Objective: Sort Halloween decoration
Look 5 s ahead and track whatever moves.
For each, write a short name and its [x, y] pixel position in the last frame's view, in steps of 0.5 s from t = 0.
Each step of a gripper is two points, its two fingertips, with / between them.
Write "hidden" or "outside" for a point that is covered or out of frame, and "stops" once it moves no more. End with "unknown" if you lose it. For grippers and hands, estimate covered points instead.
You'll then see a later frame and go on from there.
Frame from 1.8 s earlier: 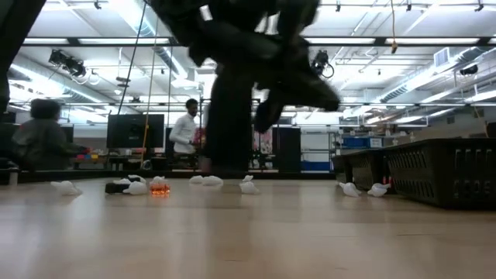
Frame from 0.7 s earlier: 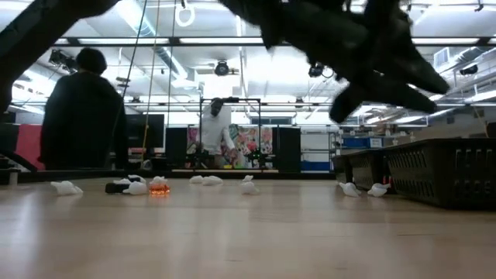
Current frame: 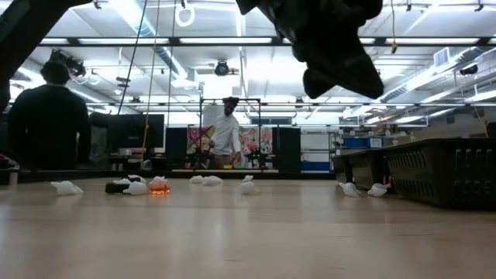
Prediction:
white ghost figurine: [67, 188] [67, 188] [67, 188] [67, 188] [67, 188] [67, 188] [60, 187] [44, 185] [27, 184] [14, 184] [14, 184]
robot's left gripper: [378, 89]/[378, 89] [316, 81]/[316, 81] [255, 91]/[255, 91] [168, 85]/[168, 85] [82, 117]/[70, 105] [78, 148]/[43, 142] [86, 191]/[52, 197] [80, 197]/[55, 202] [77, 198]/[66, 200] [83, 175]/[75, 175] [68, 162]/[63, 162]

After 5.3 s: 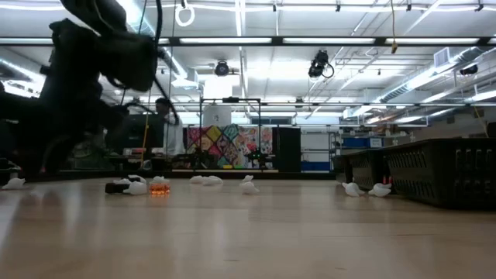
white ghost figurine: [14, 184] [18, 184] [19, 184] [20, 184] [40, 183] [56, 184] [59, 184] [59, 184] [55, 184] [52, 182] [48, 180]
robot's left gripper: [48, 176]/[26, 180] [25, 186]/outside [22, 188]/outside [24, 188]/[6, 190] [39, 186]/[25, 188] [108, 162]/[103, 161] [85, 168]/[81, 170] [49, 178]/[50, 186] [47, 188]/[57, 194] [63, 190]/[71, 194] [63, 192]/[64, 192]

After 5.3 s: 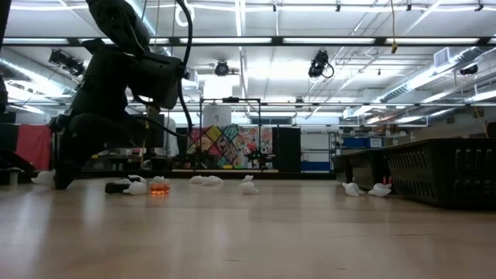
white ghost figurine: [47, 178] [84, 177] [121, 176] [149, 178] [163, 184] stops
white ghost figurine: [212, 181] [212, 181] [212, 181] [212, 181] [212, 181] [212, 181] [212, 181] [228, 185] [233, 186] [235, 185] [222, 172]
robot's left gripper: [61, 191]/[61, 192] [64, 192]/[64, 192] [112, 178]/[112, 178] [173, 164]/[174, 164] [158, 144]/[158, 144] [157, 102]/[157, 102] [163, 87]/[163, 87] [166, 72]/[166, 72] stops
robot's right gripper: outside outside outside [278, 42]/[281, 53] [245, 81]/[251, 92] [204, 137]/[217, 145] [194, 171]/[208, 169] [197, 186]/[206, 182] [201, 186]/[203, 186] [203, 182]/[205, 183] [206, 174]/[209, 178]

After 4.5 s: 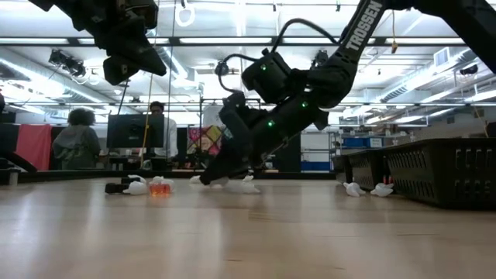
white ghost figurine: [235, 185] [222, 172] [238, 157] [281, 181] [287, 184] [287, 184] [287, 184] [287, 183] [275, 182] [273, 164] [282, 135]
robot's left gripper: [164, 70]/[164, 70] [164, 70]/[164, 70] [164, 71]/[164, 71] [161, 74]/[161, 74] [161, 74]/[161, 74] [162, 74]/[162, 74] [161, 75]/[161, 75] [160, 75]/[160, 75] [155, 80]/[155, 80] [157, 131]/[157, 131] [160, 139]/[160, 139]
robot's right gripper: [203, 182]/[205, 183] [206, 174]/[209, 178] [218, 156]/[220, 160] [268, 120]/[269, 122] [281, 127]/[280, 131] [283, 169]/[277, 167] [290, 186]/[284, 183] [290, 192]/[287, 190] [287, 189]/[286, 188] [268, 183]/[267, 183] [264, 155]/[263, 156]

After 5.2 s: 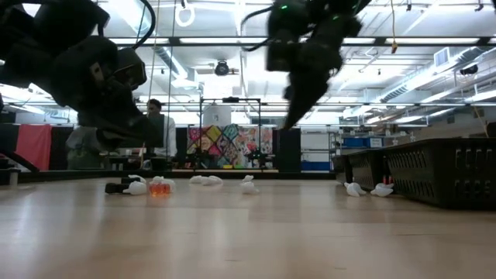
white ghost figurine: [285, 124] [336, 125] hidden hidden hidden hidden hidden hidden hidden hidden hidden
small black decoration: [117, 188] [117, 188] [117, 188] [117, 188] [117, 188] [117, 188] [117, 188] [119, 188] [119, 184] [201, 154] [325, 131]
robot's left gripper: [160, 138]/[160, 138] [162, 135]/[162, 135] [162, 136]/[162, 136] [159, 142]/[159, 142] [131, 162]/[128, 156] [114, 180]/[99, 177] [122, 198]/[109, 199] [113, 204]/[112, 204] [122, 186]/[121, 185] [175, 145]/[175, 145] [322, 121]/[322, 120]
robot's right gripper: [286, 128]/[285, 129] [355, 143]/[355, 144] [365, 141]/[365, 144] [276, 98]/[277, 105] [230, 130]/[236, 142] [210, 114]/[223, 130] [211, 107]/[222, 124] [224, 90]/[233, 107] [242, 53]/[250, 70] [250, 51]/[257, 68] [317, 39]/[325, 53]

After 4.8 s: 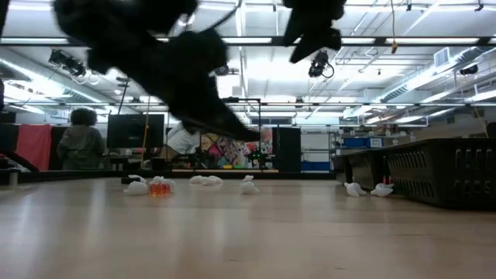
white ghost figurine: [163, 184] [163, 184] [163, 184] [163, 184] [163, 184] [89, 184] stops
small black decoration: [250, 136] [438, 123] hidden hidden hidden hidden hidden hidden hidden hidden hidden
translucent orange pumpkin: [160, 188] [160, 188] [160, 188] [160, 188] [160, 188] [160, 188] [160, 188] [164, 188] [181, 175] [253, 136] [335, 126]
white ghost figurine: [136, 188] [136, 188] [136, 188] [136, 188] [136, 188] [134, 187] [105, 187] stops
robot's left gripper: [249, 136]/[249, 135] [427, 122]/[429, 120] [439, 134]/[459, 124] [304, 132]/[306, 131] [195, 174]/[190, 174] [161, 184]/[148, 188] [163, 187]/[152, 190] [161, 193]/[155, 194] [182, 177]/[178, 177] [249, 136]/[249, 134] [362, 119]/[367, 117]
robot's right gripper: [283, 47]/[291, 63] [335, 23]/[343, 36] [343, 22]/[349, 33] [340, 21]/[347, 31] [327, 13]/[336, 25] [300, 28]/[310, 40] [293, 29]/[303, 42] [293, 29]/[303, 42] [294, 29]/[304, 42] [311, 23]/[320, 37] outside/[337, 13]

